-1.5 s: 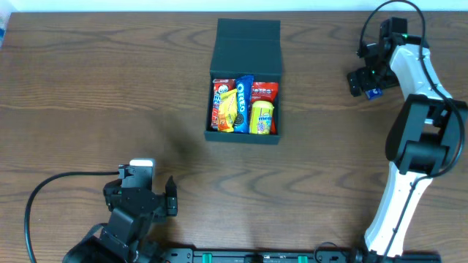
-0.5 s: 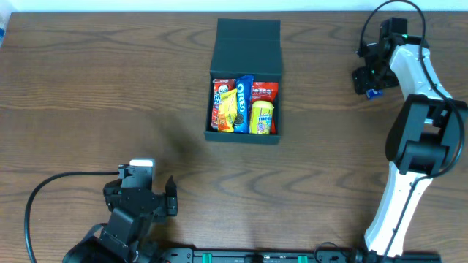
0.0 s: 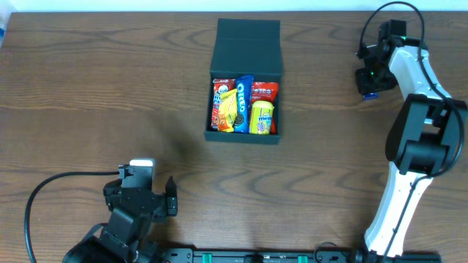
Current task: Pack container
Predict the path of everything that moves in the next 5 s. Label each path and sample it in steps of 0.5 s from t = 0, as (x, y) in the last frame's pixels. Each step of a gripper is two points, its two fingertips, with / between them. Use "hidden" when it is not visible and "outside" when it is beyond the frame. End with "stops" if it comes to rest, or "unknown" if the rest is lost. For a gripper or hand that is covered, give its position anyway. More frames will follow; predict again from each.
small blue gum pack: (369, 86) (364, 84) (360, 82) (340, 79) (269, 81) (233, 100) (223, 103) (230, 103) (237, 103) (243, 99) (249, 96)
right gripper: (361, 87)/(376, 85) (357, 84)/(372, 83) (352, 81)/(367, 81) (332, 78)/(349, 78) (261, 80)/(278, 79) (226, 98)/(242, 97) (216, 101)/(232, 101) (223, 100)/(239, 101) (230, 100)/(246, 102) (236, 96)/(251, 99) (242, 92)/(256, 96)

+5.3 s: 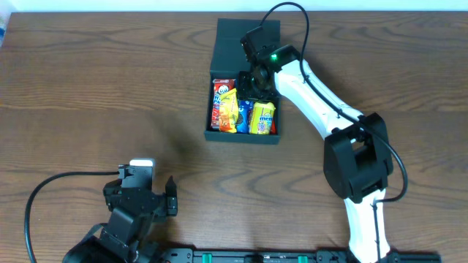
left gripper: (115, 181)/(171, 177) (115, 181)/(171, 177) (115, 181)/(171, 177) (115, 181)/(171, 177) (115, 181)/(171, 177) (115, 181)/(171, 177) (115, 181)/(171, 177) (127, 179)/(183, 180) (138, 168)/(195, 171) (154, 122)/(208, 124) (139, 51)/(156, 72)
right gripper: (245, 89)/(260, 94) (244, 89)/(260, 94) (240, 88)/(265, 96) (241, 79)/(273, 87) (253, 100)/(289, 102) (278, 146)/(315, 143) (282, 152)/(319, 148) stops

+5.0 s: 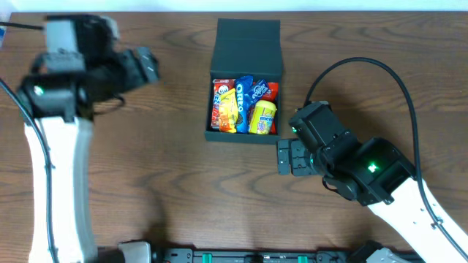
small blue gum pack: (257, 91) (257, 91) (257, 91) (257, 91) (260, 93) (262, 94) (264, 95) (264, 98) (264, 100) hidden hidden
dark green box with hinged lid: (245, 83) (245, 83) (245, 83) (245, 83) (248, 81) (252, 78) (254, 77) (254, 83) (253, 89) (250, 108) (249, 120)
left gripper: (139, 51)/(156, 72) (150, 28)/(174, 45) (178, 27)/(201, 39) (209, 35)/(230, 48) (216, 34)/(235, 47) (223, 33)/(241, 46) (228, 35)/(244, 47) (227, 44)/(241, 56) (225, 54)/(238, 65) (219, 66)/(231, 78) (206, 87)/(217, 99)
right gripper: (283, 154)/(320, 150) (282, 152)/(319, 148) (279, 147)/(316, 145) (279, 147)/(316, 145) (280, 146)/(316, 145) (280, 146)/(316, 144) (281, 145)/(316, 144) (280, 145)/(316, 144) (280, 144)/(315, 143) (280, 144)/(315, 143) (269, 138)/(304, 137)

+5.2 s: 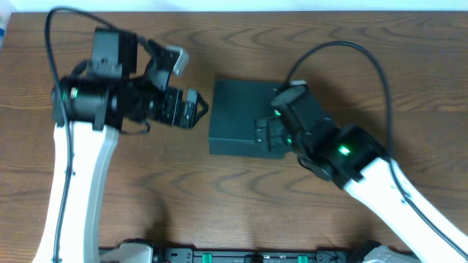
left gripper: (199, 97)/(208, 109) (191, 136)/(200, 146) (187, 165)/(199, 174) (199, 165)/(216, 171) (213, 160)/(228, 164) (221, 153)/(235, 157) (222, 147)/(237, 151) (206, 144)/(230, 150) (173, 136)/(215, 143) (167, 135)/(205, 135) (166, 135)/(202, 131)
right gripper: (260, 134)/(295, 131) (252, 129)/(284, 126) (258, 123)/(290, 122) (257, 128)/(288, 125) (257, 128)/(287, 126) (257, 128)/(287, 126) (257, 128)/(287, 126) (258, 128)/(288, 126) (265, 124)/(296, 124) (283, 114)/(314, 117) (293, 106)/(323, 111)

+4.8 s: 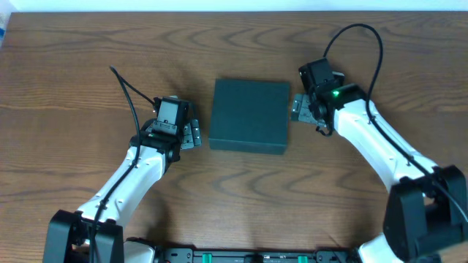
left gripper: (162, 134)/(199, 130) (172, 136)/(208, 133) (174, 137)/(210, 134) (181, 139)/(216, 137) (175, 132)/(213, 130) (170, 126)/(210, 123) (165, 119)/(205, 113) (177, 104)/(214, 99) (178, 104)/(214, 98) (175, 110)/(212, 105) (175, 118)/(210, 113)
right gripper: (295, 108)/(325, 113) (290, 102)/(320, 107) (288, 96)/(318, 103) (289, 94)/(319, 101) (291, 101)/(322, 107) (294, 107)/(325, 113) (292, 118)/(327, 123) (291, 125)/(327, 129) (288, 128)/(323, 131) (291, 127)/(325, 131) (296, 119)/(327, 123)

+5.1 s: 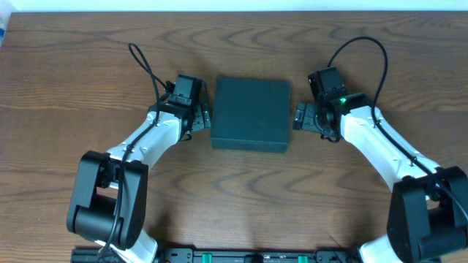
left gripper: (175, 119)/(210, 115) (183, 122)/(217, 118) (161, 118)/(207, 117) (139, 113)/(196, 115) (119, 130)/(188, 131) (114, 156)/(178, 167) stops
right gripper: (297, 117)/(328, 122) (297, 114)/(328, 121) (318, 121)/(358, 123) (338, 129)/(389, 125) (363, 165)/(419, 162) (355, 183)/(407, 176) (353, 191)/(406, 183) (357, 183)/(409, 175) (345, 190)/(392, 186) (337, 195)/(382, 192) (336, 196)/(380, 193)

